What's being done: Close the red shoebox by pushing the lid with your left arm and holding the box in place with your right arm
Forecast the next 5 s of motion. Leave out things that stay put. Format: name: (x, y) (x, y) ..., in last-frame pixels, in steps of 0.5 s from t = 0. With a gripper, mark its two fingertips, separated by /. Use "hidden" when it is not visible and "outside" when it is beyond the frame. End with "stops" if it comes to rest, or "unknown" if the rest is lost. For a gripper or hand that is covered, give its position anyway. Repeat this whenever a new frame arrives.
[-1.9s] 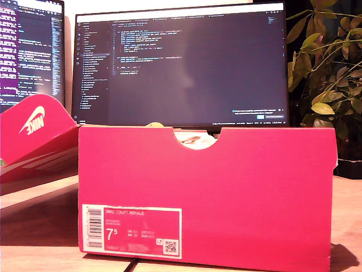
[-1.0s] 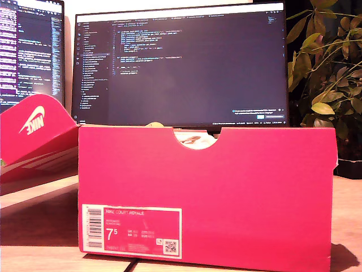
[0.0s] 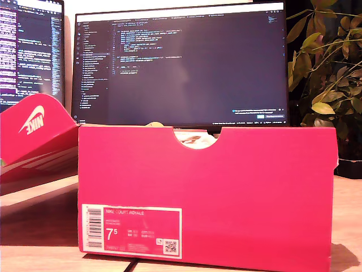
red Nike shoebox: (182, 188) (182, 188) (182, 188) (183, 188) (188, 185) (186, 180) (171, 172) (167, 170) (174, 179) (181, 187) (185, 192)
right gripper: outside (317, 168)/(320, 169) (297, 171)/(300, 172) (276, 174)/(279, 175) (273, 174)/(275, 175) (269, 174)/(271, 175) (259, 173)/(262, 175) (262, 173)/(265, 174) (282, 170)/(285, 172) (302, 168)/(305, 170) (297, 133)/(300, 134)

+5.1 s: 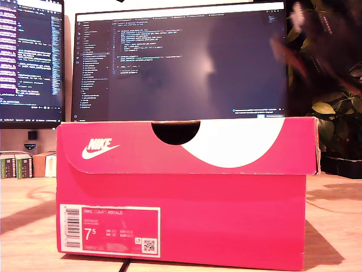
left gripper: outside (121, 2)/(119, 2) (121, 3)/(119, 3) (107, 6)/(105, 7) (93, 10)/(91, 11) outside (40, 24)/(38, 27) (32, 34)/(30, 37) (33, 47)/(31, 51) (35, 61)/(33, 64) (35, 73)/(34, 76)
right gripper: (286, 109)/(288, 110) (266, 106)/(269, 107) (252, 124)/(256, 125) (261, 91)/(264, 92) (281, 55)/(283, 56) outside outside outside outside outside outside

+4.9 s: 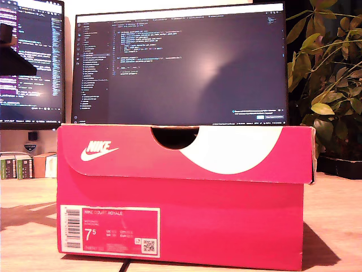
left gripper: (36, 70)/(35, 74) (32, 78)/(31, 82) (28, 86)/(27, 90) (25, 93)/(24, 97) outside outside outside outside outside outside outside

